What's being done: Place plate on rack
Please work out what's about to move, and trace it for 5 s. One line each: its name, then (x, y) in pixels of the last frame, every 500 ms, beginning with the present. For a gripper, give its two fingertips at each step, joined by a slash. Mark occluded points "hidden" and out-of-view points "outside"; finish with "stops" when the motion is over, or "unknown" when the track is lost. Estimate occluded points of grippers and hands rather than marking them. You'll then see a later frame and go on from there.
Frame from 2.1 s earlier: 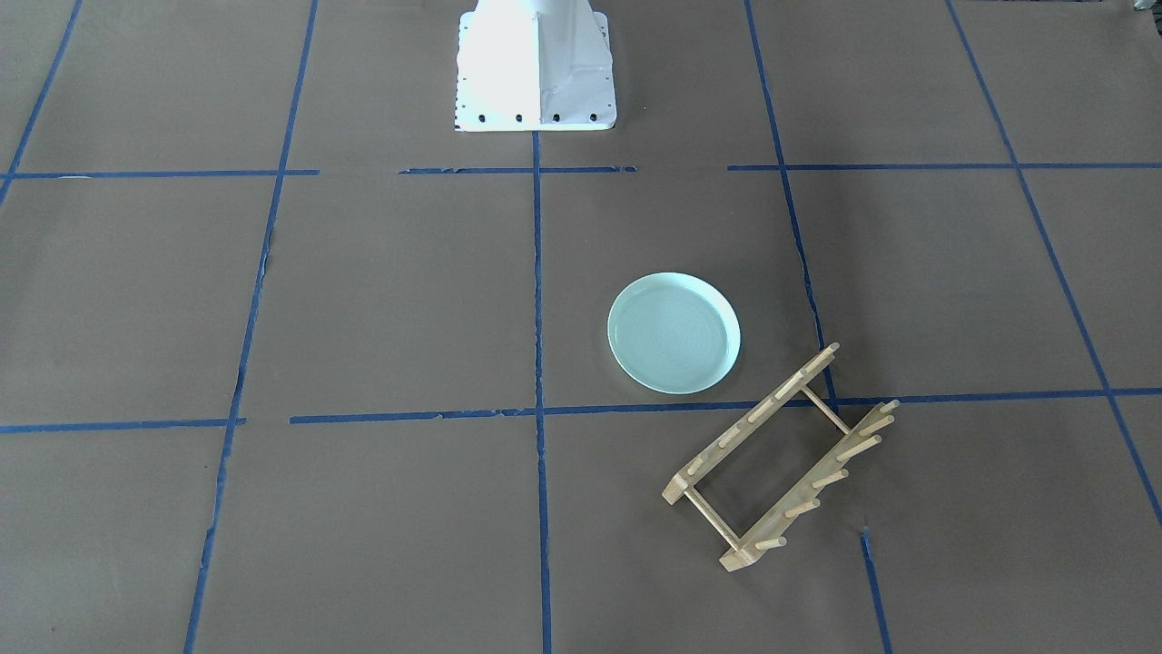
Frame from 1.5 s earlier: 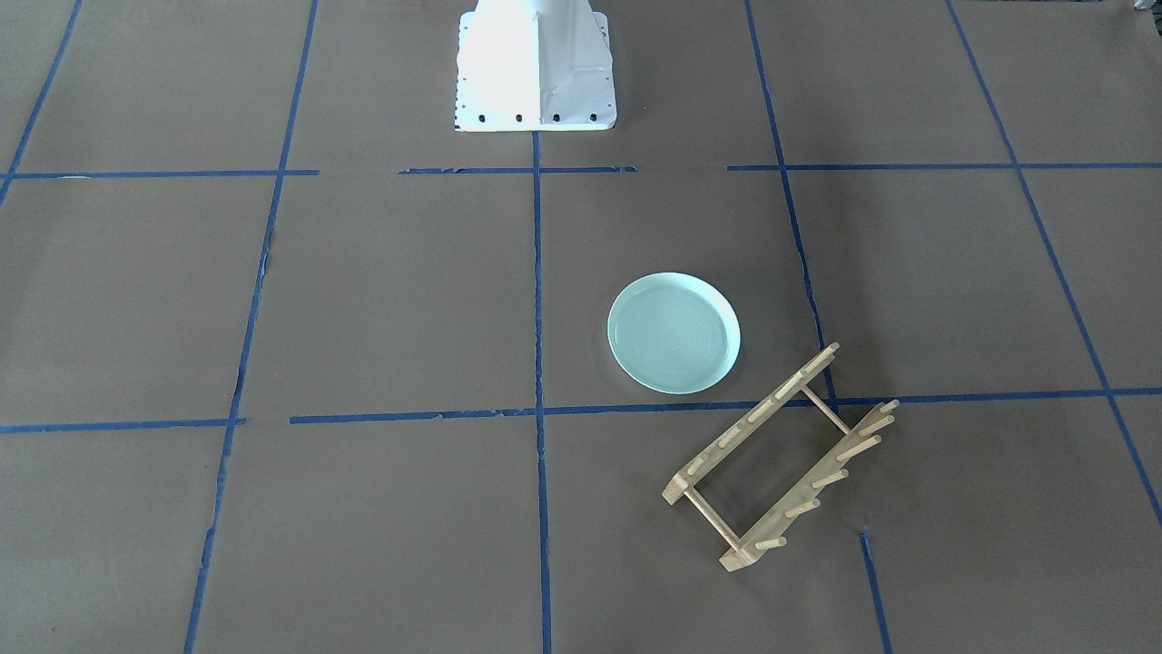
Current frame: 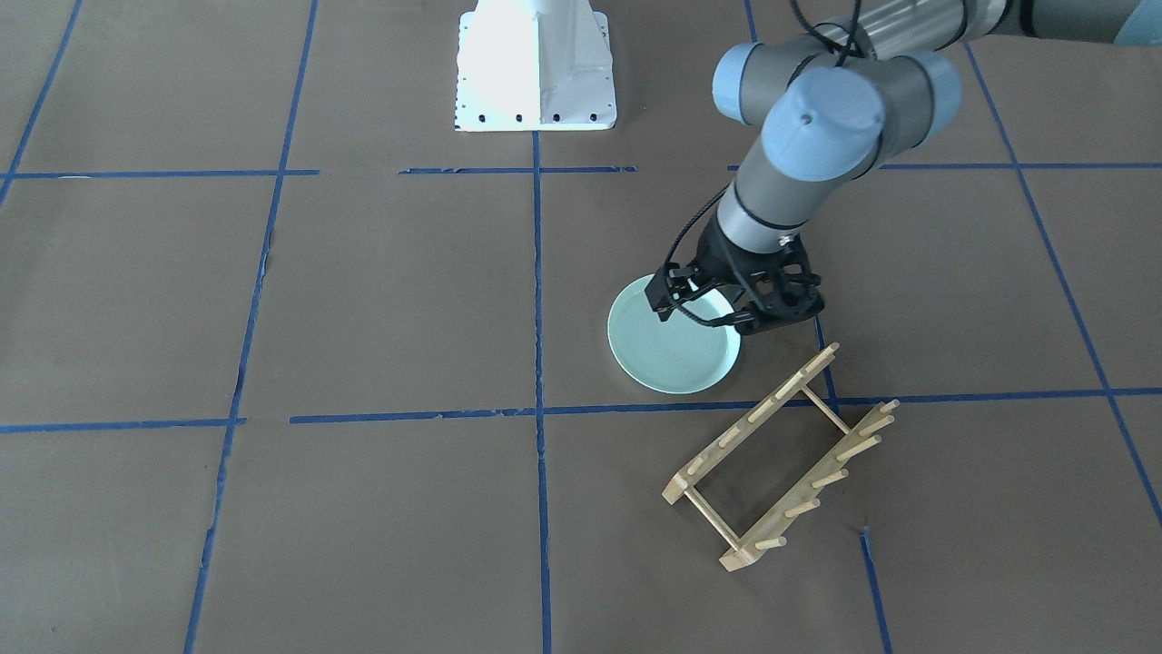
light blue plate: (674, 332) (674, 332) (674, 332) (674, 332) (671, 333) (669, 334) (664, 341) (655, 353) (685, 381) (742, 420) (798, 459)
robot's left gripper: (731, 298)/(667, 313) (657, 334)/(595, 351) (643, 337)/(591, 350) (634, 336)/(591, 346) (624, 336)/(598, 342) (611, 339)/(605, 341) (601, 352)/(598, 353) (600, 357)/(598, 357) (652, 345)/(650, 345) (748, 389)/(747, 388) (812, 435)/(811, 434)

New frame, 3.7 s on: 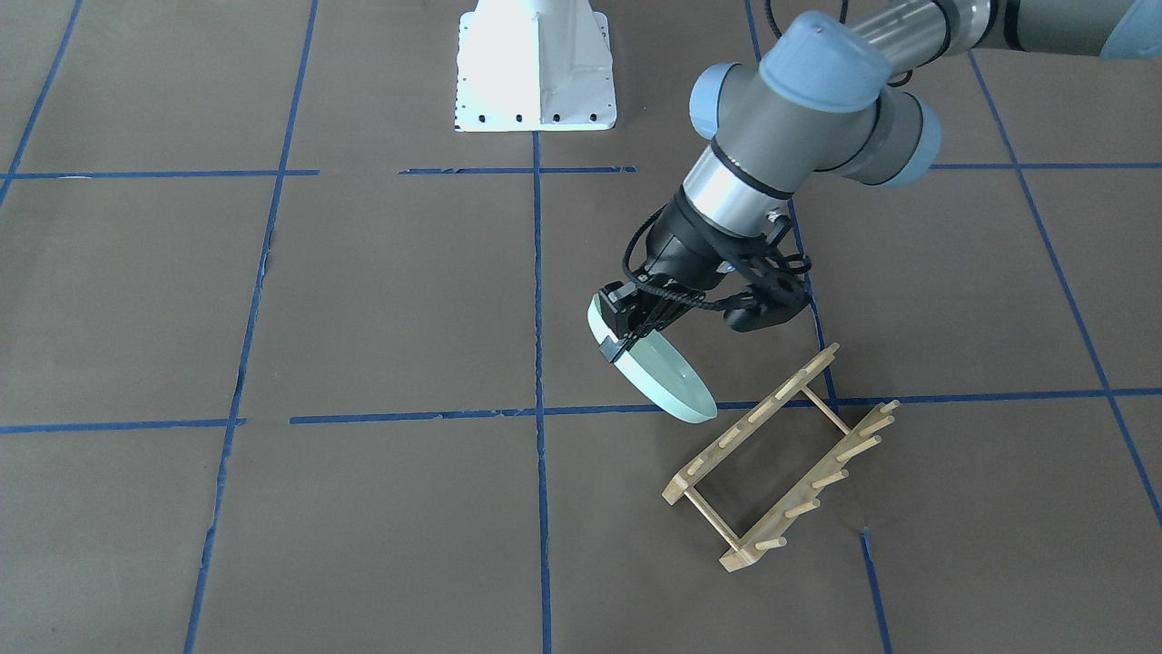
light blue plate: (652, 358) (708, 397) (765, 436) (821, 475) (807, 473) (792, 470) (781, 470) (775, 472) (770, 474) (764, 479) (759, 483)
robot's left gripper: (608, 354)/(606, 355) (692, 353)/(691, 353) (782, 411)/(781, 410) (815, 445)/(815, 444) (801, 446)/(800, 446) (777, 444)/(776, 443) (764, 448)/(764, 447) (756, 452)/(755, 452) (752, 455)/(751, 454) (757, 454)/(741, 451) (817, 444)/(783, 436)

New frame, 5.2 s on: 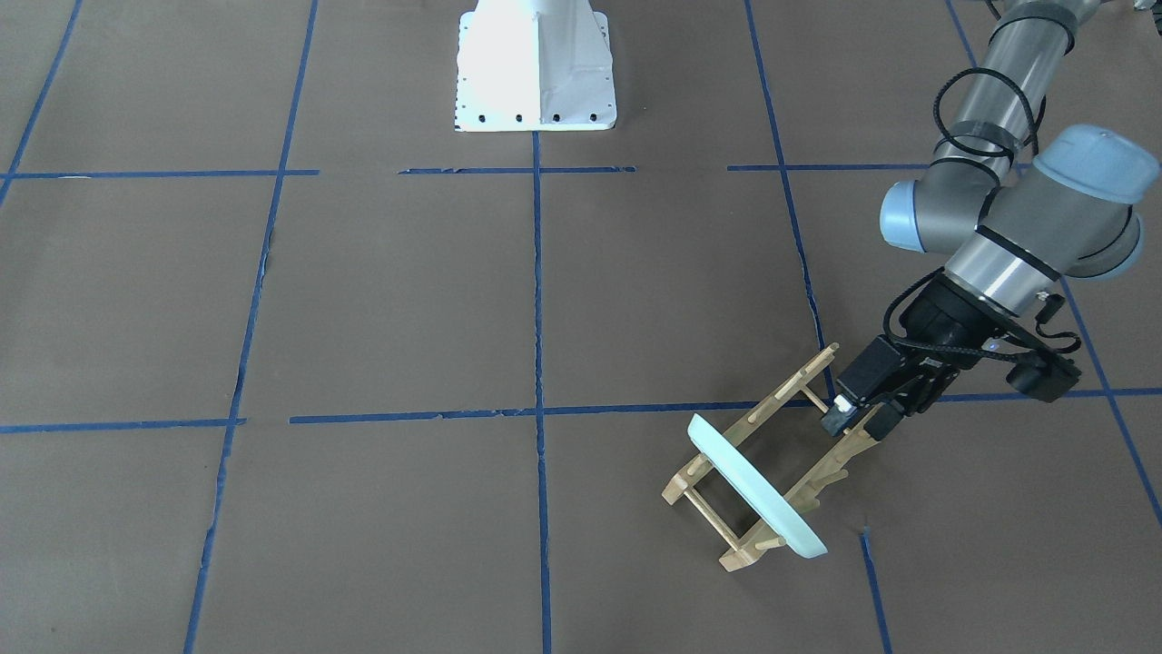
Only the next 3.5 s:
robot's left gripper: (869, 436)/(828, 430) (1066, 380)/(1015, 371) outside outside outside outside stops

